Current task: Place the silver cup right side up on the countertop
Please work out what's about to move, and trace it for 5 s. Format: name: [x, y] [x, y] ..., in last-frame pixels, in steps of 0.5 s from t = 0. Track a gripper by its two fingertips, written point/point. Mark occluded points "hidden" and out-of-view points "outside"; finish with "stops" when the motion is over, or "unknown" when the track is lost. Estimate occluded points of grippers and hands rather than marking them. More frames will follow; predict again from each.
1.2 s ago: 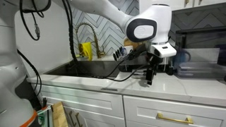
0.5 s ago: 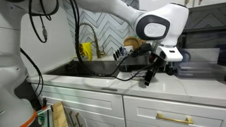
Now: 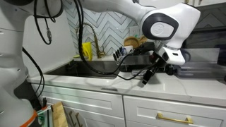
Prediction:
silver cup: [139, 74] [139, 74] [139, 74] [140, 71] [143, 69] [147, 69] [149, 71] [146, 74] [143, 75] stops
gripper: [144, 84]/[150, 77] [141, 82]/[147, 75] [140, 79]/[143, 77] [142, 76]/[142, 75] [144, 73]/[144, 72] [151, 68]/[151, 67] [154, 69]/[154, 68] [150, 71]/[150, 70] [146, 72]/[146, 72] [146, 72]/[145, 69] [144, 64]/[144, 58]

